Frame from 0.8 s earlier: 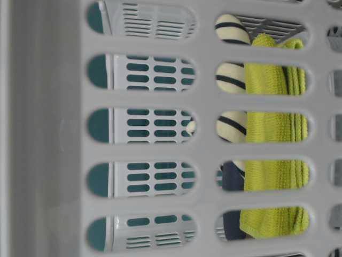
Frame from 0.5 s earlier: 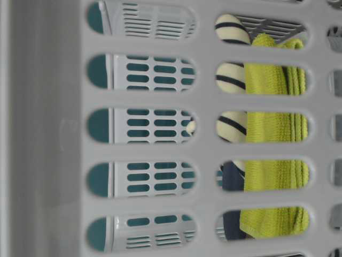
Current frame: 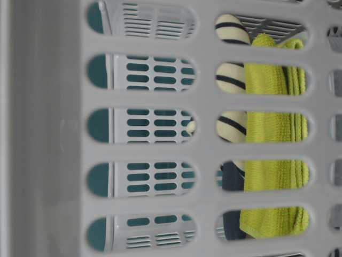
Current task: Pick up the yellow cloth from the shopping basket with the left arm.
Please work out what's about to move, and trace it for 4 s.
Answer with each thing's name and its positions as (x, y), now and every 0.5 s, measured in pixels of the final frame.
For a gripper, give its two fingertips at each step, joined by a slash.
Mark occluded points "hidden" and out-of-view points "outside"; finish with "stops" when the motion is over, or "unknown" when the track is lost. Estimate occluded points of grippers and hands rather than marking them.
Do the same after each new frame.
yellow cloth: (276, 137) (276, 137) (276, 137) (277, 140) (277, 142) (232, 140) (109, 132) (52, 126) hidden
robot gripper: outside outside (198, 124)/(195, 133) (257, 132)/(257, 144) (288, 139)/(291, 151) (239, 138)/(241, 146) (109, 134)/(111, 141) (49, 131)/(50, 139) outside

